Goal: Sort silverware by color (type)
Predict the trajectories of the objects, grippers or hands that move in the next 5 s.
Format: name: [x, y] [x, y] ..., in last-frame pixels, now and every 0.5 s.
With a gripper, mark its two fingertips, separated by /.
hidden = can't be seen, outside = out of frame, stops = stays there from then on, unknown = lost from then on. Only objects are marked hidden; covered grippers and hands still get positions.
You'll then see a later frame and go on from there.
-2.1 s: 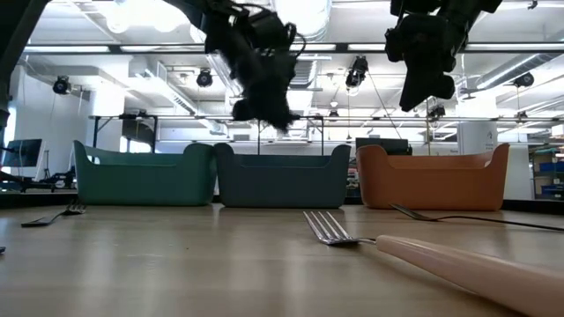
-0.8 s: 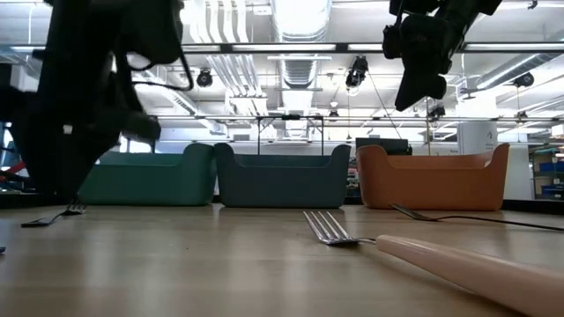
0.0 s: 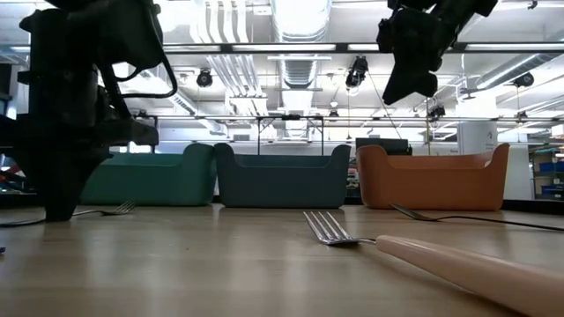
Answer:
black metal fork: [63, 216] [220, 219] [273, 220] [273, 220] [273, 220] [273, 220] [259, 223] [252, 207] hidden hidden hidden
robot's left gripper: [63, 227]/[64, 227] [194, 136]/[194, 136] [208, 141]/[208, 140] [267, 174]/[281, 161] [277, 182]/[287, 180] [267, 208]/[276, 208] [253, 230]/[264, 231] [248, 217]/[248, 217] [219, 138]/[219, 138] [162, 121]/[162, 121] [160, 128]/[160, 129]

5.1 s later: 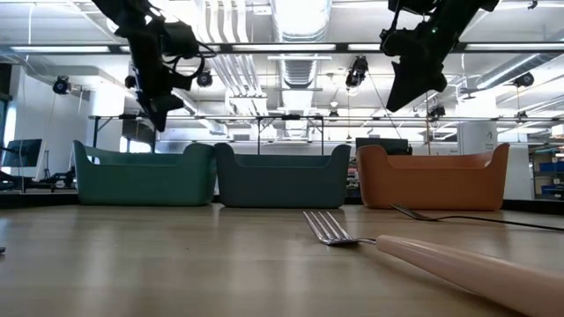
robot's left gripper: [159, 130]/[161, 132] [189, 118]/[193, 113] [127, 101]/[133, 92] outside outside outside outside outside outside outside outside

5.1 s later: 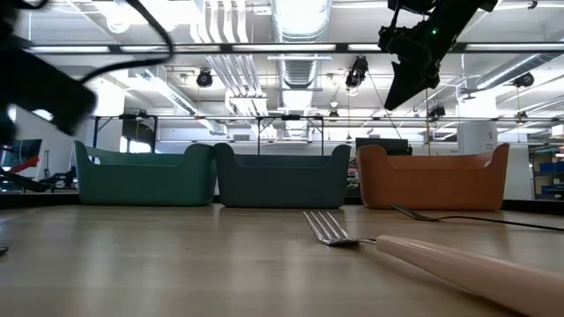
pink-handled fork: hidden [102, 219] [173, 223] [173, 223] [173, 223] [176, 223] [179, 224] [186, 224] [239, 214] [320, 182] [346, 148]
robot's left gripper: outside [187, 189]/[187, 189] [247, 131]/[248, 131] [240, 131]/[248, 125] [196, 144]/[211, 145] [162, 171]/[175, 177] [142, 197]/[155, 207] [156, 237]/[165, 242] [180, 223]/[184, 225] [302, 190]/[305, 189] [326, 163]/[329, 161]

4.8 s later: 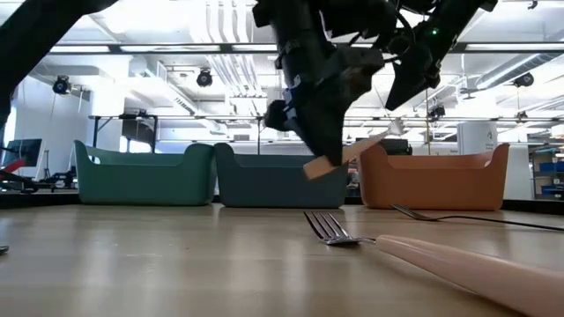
pink-handled fork: [353, 151] [336, 143] [334, 123] [336, 99] [337, 75] [346, 70] [354, 68] [355, 68] [357, 69] [372, 75] [421, 98]
robot's left gripper: [331, 163]/[334, 162] [304, 155]/[306, 154] [308, 144]/[309, 143] [311, 132]/[313, 131] [333, 91]/[335, 89] [346, 80]/[348, 77] [353, 77]/[355, 75] [355, 76]/[357, 73] [355, 76]/[357, 73] [352, 80]/[359, 71] [338, 95]/[346, 86]
robot's right gripper: [387, 108]/[389, 109] [382, 105]/[384, 106] [364, 92]/[366, 94] [350, 51]/[353, 54] [351, 51]/[360, 60] [357, 59]/[367, 69] [352, 55]/[363, 66] [346, 59]/[355, 69] [350, 64]/[352, 66] [360, 75]/[362, 77] [423, 104]/[425, 104]

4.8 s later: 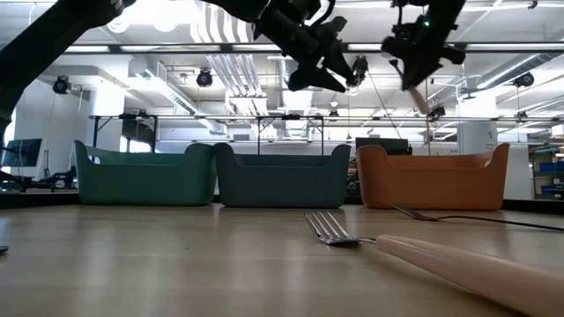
pink-handled fork: [411, 87] [436, 115] hidden hidden hidden hidden hidden hidden hidden hidden hidden
robot's left gripper: [346, 88]/[354, 78] [326, 86]/[333, 78] [265, 78]/[268, 68] [228, 78]/[228, 66] [142, 124]/[136, 111] [18, 132]/outside outside outside outside outside outside
robot's right gripper: [406, 91]/[408, 91] [433, 120]/[434, 119] [445, 114]/[455, 119] [468, 111]/[473, 118] [469, 111]/[473, 121] [496, 107]/[489, 117] [507, 101]/[497, 112] [506, 102]/[496, 112] [503, 103]/[491, 113] [506, 114]/[493, 123] [507, 115]/[492, 123]

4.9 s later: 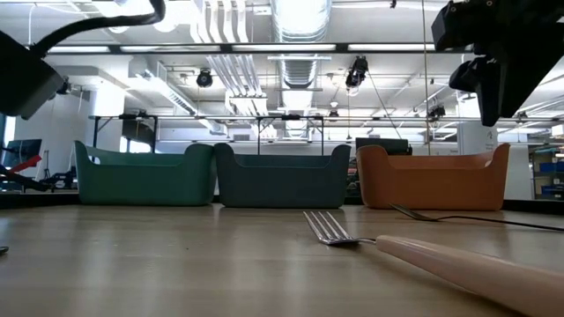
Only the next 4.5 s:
slim black utensil: [3, 250] [2, 247] [45, 202] [133, 122] [198, 89] [179, 110] [161, 134] hidden hidden hidden
robot's left gripper: outside outside outside [178, 105]/[178, 105] [219, 86]/[219, 86] [179, 112]/[179, 112] [159, 139]/[159, 139] [161, 140]/[164, 142] [211, 106]/[210, 98] [217, 82]/[215, 73]
robot's right gripper: [507, 115]/[492, 124] [500, 112]/[485, 121] [498, 111]/[484, 120] [491, 111]/[478, 120] [481, 113]/[469, 120] [425, 123]/[425, 122] [416, 129]/[419, 128] [415, 128]/[418, 128] [416, 129]/[419, 129] [426, 125]/[433, 132]

